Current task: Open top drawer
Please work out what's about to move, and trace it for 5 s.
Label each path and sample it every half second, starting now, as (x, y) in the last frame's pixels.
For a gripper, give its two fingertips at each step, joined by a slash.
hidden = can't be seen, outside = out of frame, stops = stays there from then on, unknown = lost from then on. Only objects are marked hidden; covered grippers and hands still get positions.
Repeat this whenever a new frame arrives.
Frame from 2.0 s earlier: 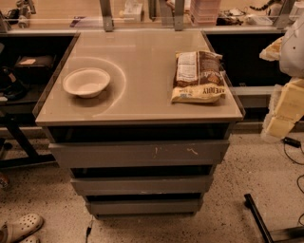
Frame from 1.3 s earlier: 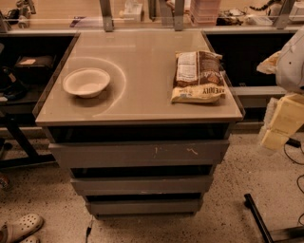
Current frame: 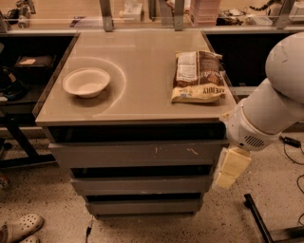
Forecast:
gray wooden drawer: (139, 146) (139, 146) (139, 146) (139, 146) (139, 146) (139, 146) (139, 146) (139, 146) (139, 148) (139, 152) (139, 157)
robot gripper with yellow fingers: (220, 118)/(218, 189) (217, 123)/(213, 193) (207, 135)/(200, 200) (200, 138)/(193, 199) (195, 140)/(188, 196) (194, 137)/(188, 192) (194, 134)/(188, 189) (192, 137)/(185, 192) (192, 140)/(186, 196) (193, 144)/(189, 201) (195, 150)/(193, 207)

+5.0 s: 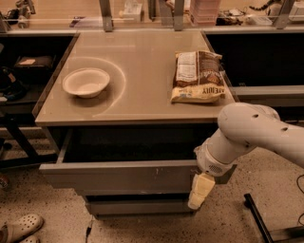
gray wooden drawer: (139, 157) (139, 158) (139, 159) (139, 159) (139, 159) (139, 159) (139, 159) (139, 159) (139, 159) (139, 163) (139, 167)
robot gripper with yellow fingers: (195, 150)/(193, 207) (210, 168)/(211, 231) (214, 171)/(215, 236) (211, 165)/(212, 231) (209, 160)/(209, 226) (197, 154)/(197, 215) (187, 151)/(186, 207) (185, 156)/(184, 211) (186, 163)/(185, 219) (190, 168)/(189, 223) (198, 176)/(199, 231)

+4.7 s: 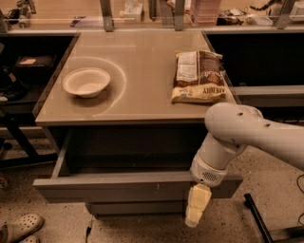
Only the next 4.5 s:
gray wooden drawer: (139, 164) (138, 169) (138, 174) (138, 179) (138, 182) (138, 184) stops
robot gripper with yellow fingers: (191, 170)/(191, 225) (202, 179)/(204, 234) (213, 188)/(216, 241) (220, 197)/(225, 241) (222, 201)/(229, 241) (222, 206)/(232, 241) (223, 208)/(233, 241) (227, 207)/(236, 241) (245, 194)/(253, 241) (260, 180)/(267, 241)

